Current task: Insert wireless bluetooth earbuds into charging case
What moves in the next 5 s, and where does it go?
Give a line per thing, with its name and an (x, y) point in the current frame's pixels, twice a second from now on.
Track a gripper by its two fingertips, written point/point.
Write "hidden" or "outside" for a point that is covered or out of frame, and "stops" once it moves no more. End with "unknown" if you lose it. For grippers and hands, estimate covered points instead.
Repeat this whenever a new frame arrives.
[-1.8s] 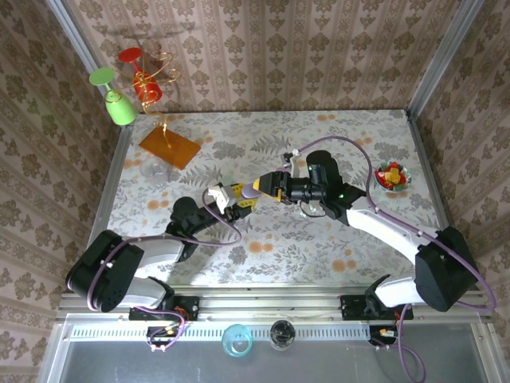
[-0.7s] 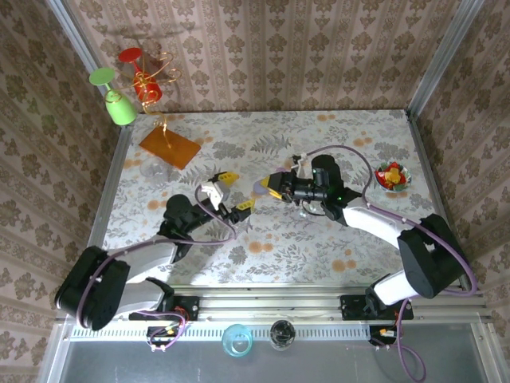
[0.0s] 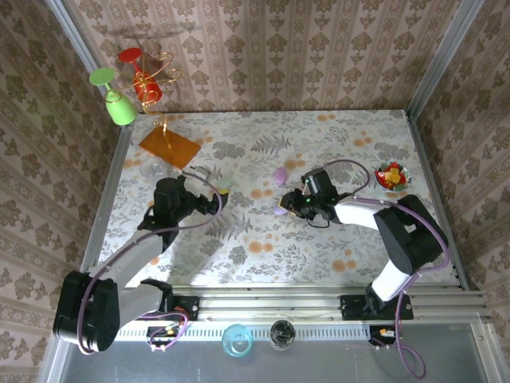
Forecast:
mint green charging case: (226, 182) (226, 182) hidden hidden hidden hidden hidden hidden (250, 192) (267, 196) (269, 197)
robot's left gripper: (201, 176)/(225, 189) (194, 178)/(218, 190) (196, 178)/(219, 188) (212, 174)/(232, 186) (216, 180)/(229, 188) (217, 182)/(227, 189) (220, 184)/(227, 188) (223, 183)/(229, 189) (245, 190)/(249, 199) (260, 197)/(262, 206) (262, 197)/(264, 207)
robot's right gripper: (281, 203)/(286, 206) (279, 203)/(290, 209) (283, 192)/(298, 196) (284, 192)/(299, 197) (284, 192)/(299, 197) (284, 192)/(299, 197) (284, 193)/(299, 198) (284, 187)/(298, 192) (275, 188)/(286, 193) (267, 195)/(276, 199) (265, 196)/(269, 198)

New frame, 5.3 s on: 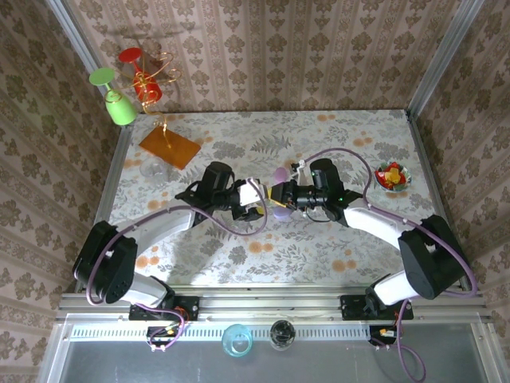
mint green charging case: (269, 197) (265, 184) (262, 178) (260, 179) (258, 181) (256, 184) (256, 190) (257, 194) stops
robot's left gripper: (261, 191)/(265, 209) (246, 178)/(260, 202) (247, 167)/(262, 193) (257, 173)/(262, 190) (259, 177)/(262, 192) (260, 179)/(262, 190) (257, 187)/(259, 197) (259, 194)/(261, 205) stops
robot's right gripper: (267, 194)/(270, 196) (271, 180)/(271, 183) (269, 174)/(268, 177) (265, 179)/(264, 182) (263, 179)/(262, 182) (264, 177)/(262, 185) (266, 189)/(279, 177) (259, 204)/(274, 181) (264, 190)/(283, 170) (263, 183)/(283, 167) (264, 180)/(283, 165)

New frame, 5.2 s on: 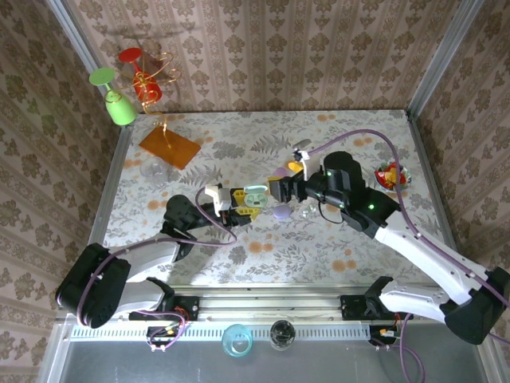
mint green charging case: (256, 196) (253, 192) (253, 191) (247, 192) (235, 191) (233, 191) (238, 189) (246, 186) (258, 180) (262, 181) (266, 181)
mint green earbud: (312, 208) (312, 208) hidden hidden (312, 208) hidden hidden hidden (288, 186) hidden hidden
robot's left gripper: (257, 196)/(259, 207) (255, 193)/(258, 203) (255, 192)/(257, 202) (248, 194)/(252, 203) (233, 192)/(238, 200) (233, 192)/(237, 201) (233, 192)/(238, 200) (246, 187)/(251, 196) (260, 181)/(265, 189) (268, 181)/(273, 190) (271, 181)/(275, 190)
robot's right gripper: (269, 177)/(289, 163) (307, 188)/(329, 187) (308, 201)/(326, 199) (308, 202)/(320, 198) (308, 204)/(316, 200) (310, 207)/(316, 204) (312, 207)/(316, 205) (306, 193)/(311, 193) (288, 183)/(291, 183) (270, 181)/(273, 181) (267, 181)/(269, 181)

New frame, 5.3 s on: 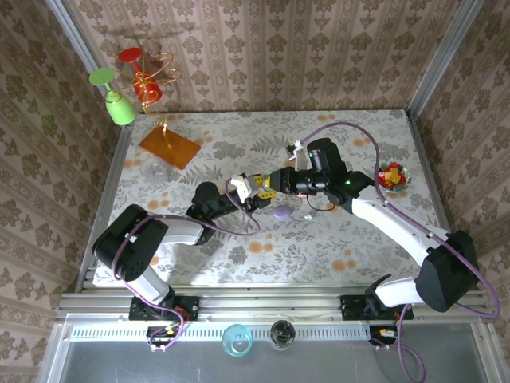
mint green charging case: (269, 181) (267, 180) (261, 183) (258, 184) (257, 184) (254, 182) (242, 178) (223, 175) (223, 176) (225, 176) (230, 180)
mint green earbud: hidden (270, 181) (264, 184) (261, 186) (260, 186) (257, 184) (245, 180) (226, 176) (227, 177) (228, 178) (233, 182)
robot's left gripper: (272, 180)/(277, 190) (269, 179)/(274, 188) (260, 182)/(264, 191) (258, 185)/(263, 194) (257, 185)/(262, 194) (255, 183)/(260, 192) (240, 178)/(246, 186) (224, 176)/(230, 183) (224, 177)/(231, 184) (225, 178)/(232, 185) (229, 182)/(235, 189)
robot's right gripper: (266, 181)/(269, 181) (272, 181)/(281, 181) (309, 196)/(319, 200) (301, 208)/(312, 214) (301, 215)/(311, 220) (298, 201)/(308, 206) (300, 201)/(313, 201) (299, 211)/(308, 207) (301, 212)/(308, 208) (303, 213)/(308, 210) (302, 205)/(307, 203)

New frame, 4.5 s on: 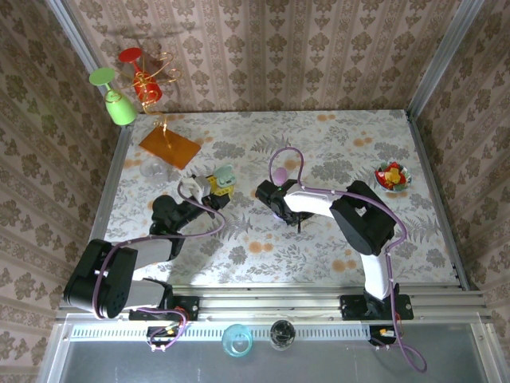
mint green charging case: (225, 176) (230, 180) (242, 188) (250, 191) (250, 191) (250, 192) (249, 193) (248, 192) (250, 188) (256, 185) (263, 182)
mint green earbud: (228, 178) (233, 182) (245, 190) (254, 195) (254, 195) (254, 195) (253, 196) (253, 197) hidden hidden hidden
mint green earbud: hidden hidden hidden (257, 196) (252, 195) (249, 196) (245, 197) (245, 198) hidden hidden hidden
robot's left gripper: (225, 178)/(232, 185) (229, 182)/(235, 189) (245, 189)/(249, 198) (251, 192)/(254, 202) (252, 193)/(254, 203) (252, 193)/(254, 203) (251, 194)/(253, 203) (250, 192)/(252, 202) (250, 186)/(254, 196) (255, 180)/(259, 189) (253, 176)/(261, 192)
robot's right gripper: (303, 213)/(308, 210) (302, 204)/(307, 203) (276, 197)/(280, 196) (259, 192)/(262, 191) (256, 194)/(259, 193) (255, 194)/(262, 191) (252, 180)/(263, 175) (252, 188)/(262, 185) (260, 179)/(269, 185) (255, 180)/(259, 185) (260, 180)/(262, 183)

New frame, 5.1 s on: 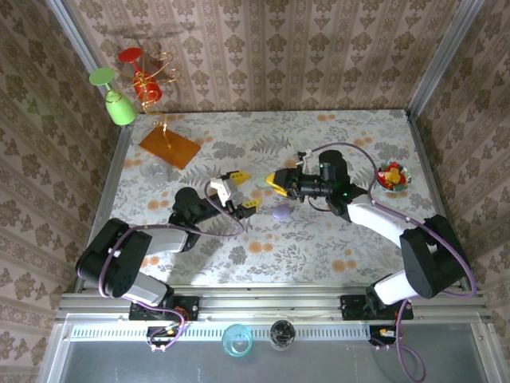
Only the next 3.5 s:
mint green charging case: (265, 182) (297, 196) (307, 208) stops
robot's left gripper: (251, 177)/(261, 197) (249, 187)/(260, 214) (251, 198)/(258, 226) (238, 187)/(251, 213) (175, 174)/(203, 185) (147, 194)/(175, 193) (151, 185)/(178, 183) (155, 180)/(183, 180)
robot's right gripper: (268, 179)/(271, 183) (304, 193)/(308, 196) (307, 205)/(311, 209) (310, 199)/(325, 209) (333, 178)/(359, 182) (342, 181)/(370, 181) (340, 176)/(367, 175) (340, 176)/(367, 175)

